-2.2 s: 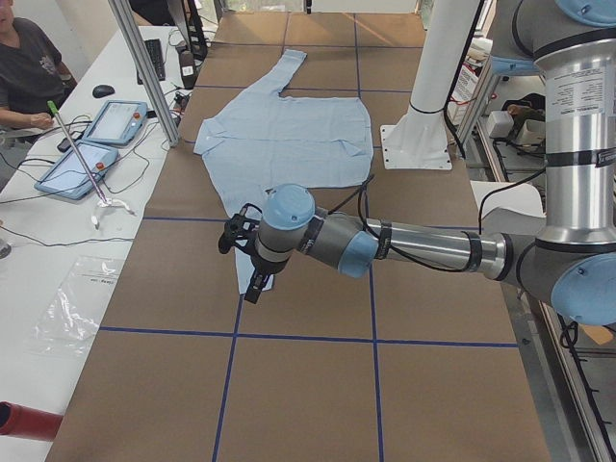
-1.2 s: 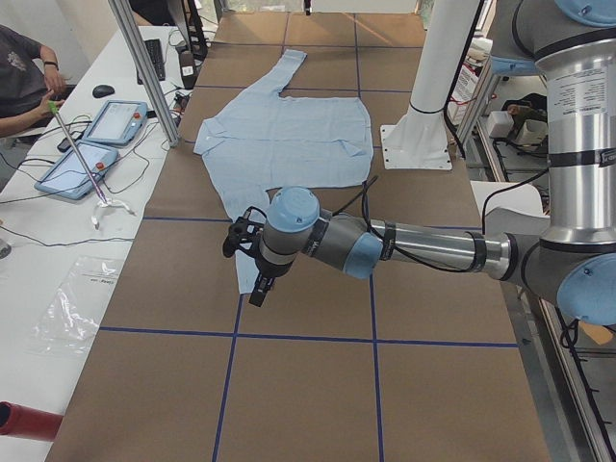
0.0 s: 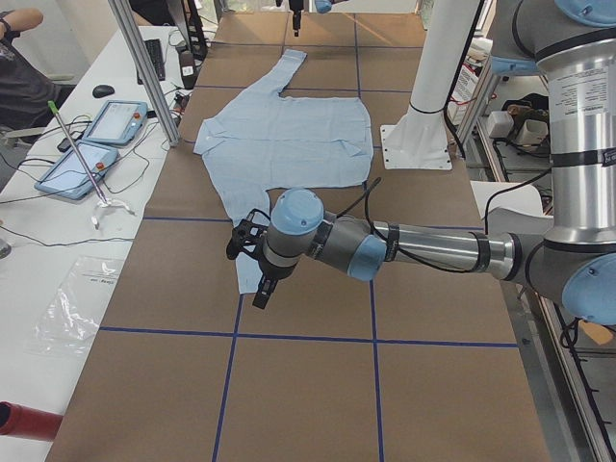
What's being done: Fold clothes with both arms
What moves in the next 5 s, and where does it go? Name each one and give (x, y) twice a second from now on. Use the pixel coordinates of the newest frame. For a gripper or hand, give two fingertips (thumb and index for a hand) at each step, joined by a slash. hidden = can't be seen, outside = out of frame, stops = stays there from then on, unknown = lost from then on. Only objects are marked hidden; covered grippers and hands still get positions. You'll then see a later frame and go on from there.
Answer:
robot's right gripper: (298, 36)/(299, 29) (296, 46)/(300, 39) (297, 52)/(301, 44) (297, 54)/(301, 47) (298, 55)/(302, 48) (299, 56)/(303, 50) (300, 54)/(300, 54) (298, 53)/(298, 53) (289, 54)/(289, 53) (269, 81)/(269, 81) (256, 115)/(256, 114)

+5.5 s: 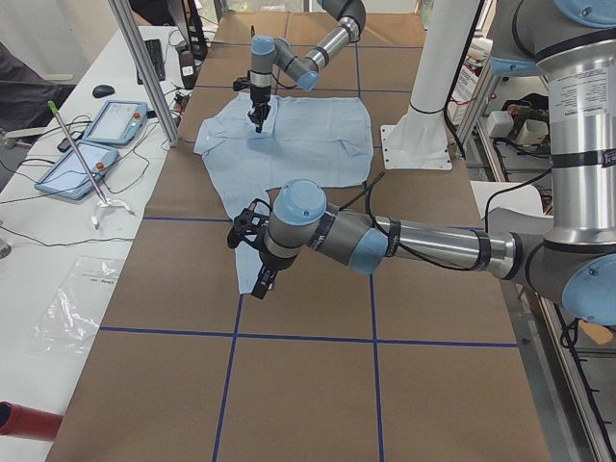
hand on the left: outside outside outside outside outside (44, 86)/(57, 91) (46, 88)/(56, 95) (48, 91)/(56, 100) (46, 92)/(56, 103) (47, 97)/(56, 106) (49, 104)/(56, 110)
hand on the right: outside outside outside outside outside (45, 90)/(50, 96) (45, 94)/(51, 100) (46, 98)/(53, 104) (47, 99)/(56, 105) (50, 100)/(58, 106) (53, 101)/(60, 106)
robot's left gripper: (258, 292)/(274, 261) (258, 291)/(274, 260) (267, 289)/(278, 259) (272, 289)/(278, 260) (263, 287)/(268, 261) (270, 281)/(274, 259) (270, 285)/(274, 265) (269, 289)/(272, 269) (270, 289)/(272, 274) (268, 282)/(268, 282) (262, 257)/(262, 257)
robot's right gripper: (259, 132)/(259, 132) (261, 139)/(261, 139) (260, 146)/(269, 141) (256, 128)/(269, 123) (258, 121)/(270, 116) (259, 120)/(271, 116) (259, 120)/(271, 115) (259, 120)/(271, 115) (259, 119)/(272, 115) stops

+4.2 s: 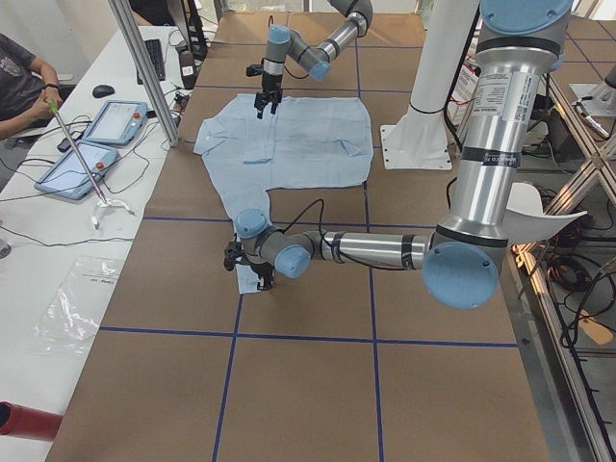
light blue long-sleeved shirt: (278, 156) (279, 154) (279, 152) (281, 148) (282, 145) stops
hand on the left: (45, 92)/(56, 104) (48, 100)/(56, 108) (50, 107)/(56, 112) stops
robot's left gripper: (269, 287)/(271, 279) (266, 275)/(266, 274) (257, 231)/(257, 231) (268, 162)/(268, 162) (281, 114)/(281, 114) (280, 94)/(280, 94) (286, 93)/(286, 93) (293, 95)/(291, 87) (302, 93)/(298, 78) (306, 112)/(304, 97) (304, 114)/(302, 99)
robot's right gripper: (260, 119)/(272, 114) (261, 118)/(273, 114) (262, 110)/(274, 106) (260, 96)/(270, 90) (261, 88)/(270, 81) (262, 87)/(271, 80) (264, 84)/(272, 77) (267, 82)/(275, 75) (282, 81)/(290, 75) (316, 94)/(325, 89) (340, 101)/(350, 95)

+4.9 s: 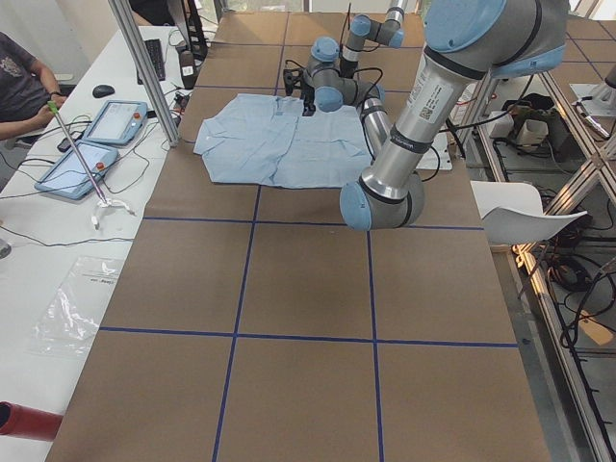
robot's left gripper: (304, 115)/(302, 99) (303, 114)/(301, 98) (303, 114)/(301, 98) (305, 117)/(303, 101) (305, 116)/(303, 100) (306, 117)/(304, 101) (325, 146)/(322, 131) (349, 175)/(344, 163) (362, 182)/(356, 172) (367, 184)/(361, 175) (366, 184)/(362, 177)
robot's right gripper: (338, 100)/(348, 95) (346, 103)/(354, 97) (351, 103)/(357, 98) (355, 103)/(360, 99) (359, 102)/(359, 101) (360, 99)/(360, 99) stops

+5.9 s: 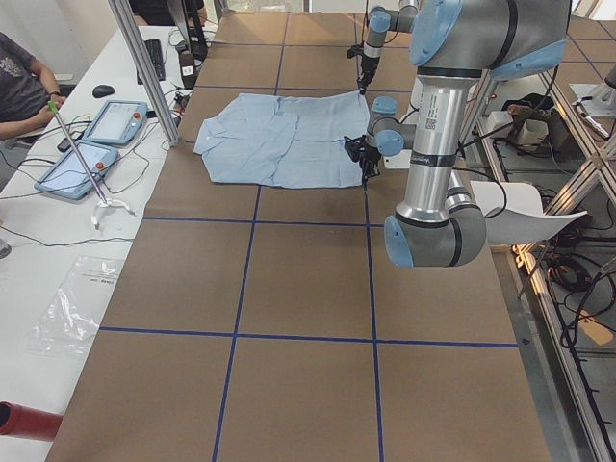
light blue long-sleeved shirt: (286, 141) (288, 137) (290, 133) (285, 133) (279, 133) (269, 135) (266, 137) (262, 138) stops
robot's left gripper: (364, 181)/(364, 181) (365, 169)/(365, 169) (372, 146)/(372, 146) (352, 126)/(352, 126) (314, 126)/(314, 126) (276, 138)/(276, 138) (243, 155)/(243, 155) (230, 166)/(230, 166) (225, 169)/(225, 169) (222, 171)/(222, 171) (223, 175)/(223, 173)
robot's right gripper: (362, 94)/(362, 94) (364, 92)/(364, 92) (373, 81)/(373, 81) (357, 70)/(357, 70) (324, 64)/(324, 64) (290, 68)/(290, 68) (263, 82)/(263, 82) (253, 88)/(253, 88) stops

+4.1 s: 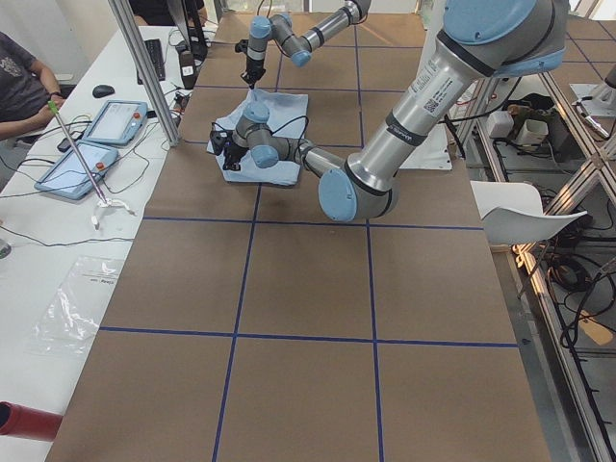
light blue long-sleeved shirt: (261, 139) (260, 139) (260, 139) (260, 139) (260, 139) (260, 139) (260, 139) (260, 139) (260, 139) (268, 135) (284, 128)
robot's right gripper: (252, 88)/(252, 88) (252, 88)/(252, 88) (252, 89)/(252, 89) (246, 91)/(256, 87) (261, 90)/(275, 85) (284, 93)/(298, 88) (296, 96)/(310, 92) (300, 98)/(313, 93) (303, 100)/(311, 97) (307, 97)/(307, 97) (325, 87)/(325, 87)

